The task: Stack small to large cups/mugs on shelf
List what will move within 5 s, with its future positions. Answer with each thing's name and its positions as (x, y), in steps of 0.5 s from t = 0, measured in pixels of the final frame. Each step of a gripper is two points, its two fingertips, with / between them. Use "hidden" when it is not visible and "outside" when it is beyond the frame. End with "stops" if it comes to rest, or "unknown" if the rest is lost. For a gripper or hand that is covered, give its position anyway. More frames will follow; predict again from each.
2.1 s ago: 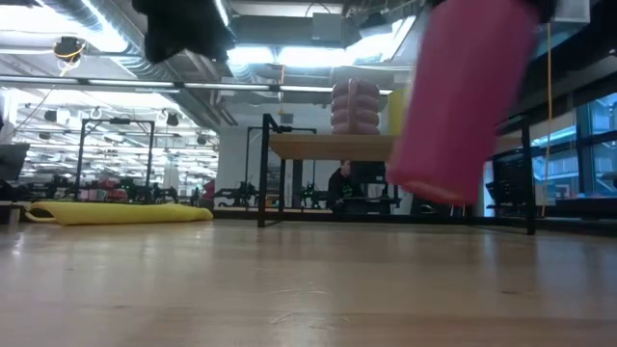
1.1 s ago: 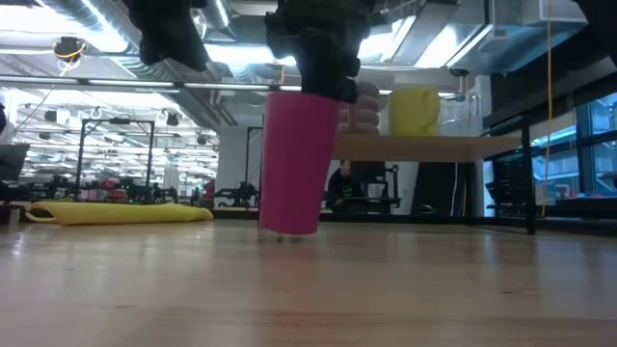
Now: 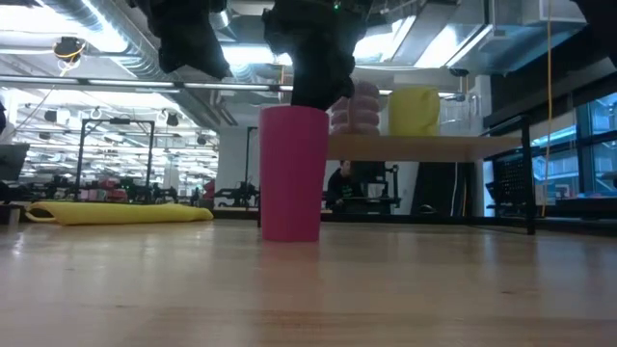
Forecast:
tall pink plastic cup: (292, 173) (292, 173) (292, 173) (292, 173) (292, 173) (287, 166) (289, 129) (292, 92) (277, 19) (282, 46) (287, 80)
robot's left gripper: (222, 79)/(224, 72) (227, 76)/(229, 69) (243, 95)/(248, 84) (253, 130)/(262, 116) (253, 136)/(262, 123) (242, 146)/(251, 135) (246, 143)/(250, 136) (257, 111)/(257, 110) outside (267, 27)/(267, 27) (277, 60)/(277, 60)
robot's right gripper: (294, 126)/(300, 132) (288, 57)/(295, 64) (334, 19)/(341, 23) (350, 22)/(358, 26) (349, 21)/(358, 25) (349, 21)/(357, 25) (349, 21)/(357, 25) (353, 23)/(361, 26) (354, 7)/(364, 12) outside/(371, 4) outside

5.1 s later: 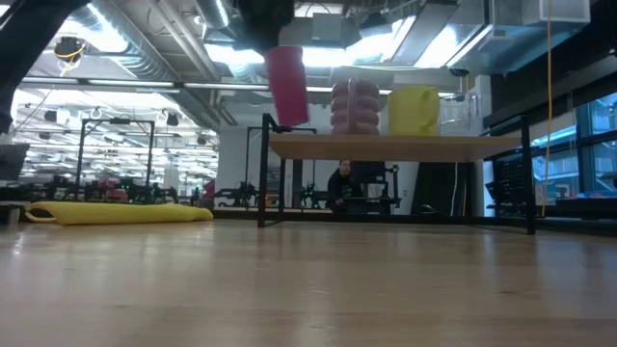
tall pink plastic cup: (287, 86) (292, 93) (296, 96) (297, 99) stops
robot's left gripper: (277, 68)/(277, 68) (285, 70)/(285, 70) (287, 78)/(287, 78) (287, 78)/(289, 77) (292, 69)/(293, 68) outside outside outside (173, 5)/(172, 1) (157, 82)/(156, 79) (155, 88)/(154, 86)
robot's right gripper: outside (368, 5)/(383, 13) (386, 36)/(402, 41) (375, 25)/(389, 30) (370, 26)/(384, 31) outside outside outside outside (510, 22)/(498, 40) (506, 58)/(494, 73)

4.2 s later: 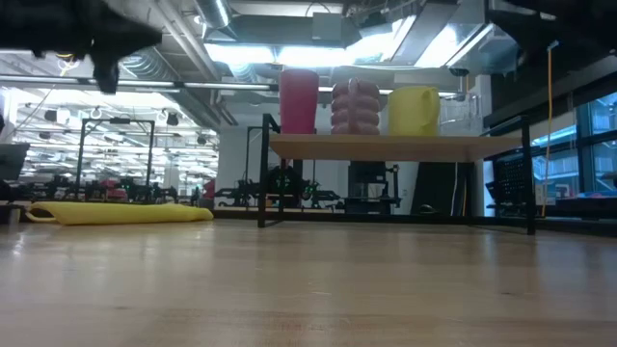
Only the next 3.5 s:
robot's left gripper: (164, 36)/(163, 33) (155, 88)/(154, 85) stops
robot's right gripper: outside/(484, 10) (506, 50)/(494, 65) (506, 58)/(494, 73) stops

